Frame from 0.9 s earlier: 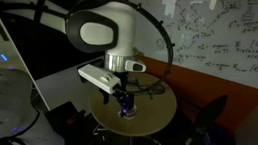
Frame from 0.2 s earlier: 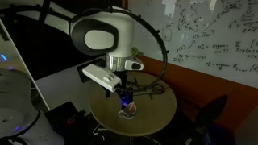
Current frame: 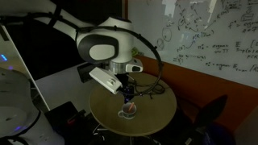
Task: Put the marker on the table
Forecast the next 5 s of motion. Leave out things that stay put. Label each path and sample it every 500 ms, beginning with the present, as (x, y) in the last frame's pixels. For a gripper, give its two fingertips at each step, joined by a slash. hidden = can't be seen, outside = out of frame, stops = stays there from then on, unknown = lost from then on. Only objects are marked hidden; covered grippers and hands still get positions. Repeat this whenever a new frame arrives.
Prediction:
gripper: (126, 102)/(114, 93) (130, 102)/(120, 95) (133, 106)/(123, 100) (134, 106)/(125, 101) (131, 106)/(122, 101) (133, 110)/(123, 105) (133, 111)/(125, 107) (132, 111)/(126, 108) (132, 111)/(128, 108) (132, 110)/(130, 109) (133, 106)/(132, 106)

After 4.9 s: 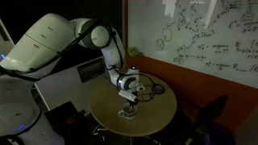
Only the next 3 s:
orange marker: (131, 108) (131, 103) (123, 96) (115, 96) (117, 99) (120, 100) (120, 100)
gripper: (133, 107)/(131, 106) (134, 101)/(132, 100) (125, 95)/(124, 94) (118, 96)/(116, 95) (118, 99)/(117, 98) (121, 100)/(118, 98) (125, 97)/(118, 93)

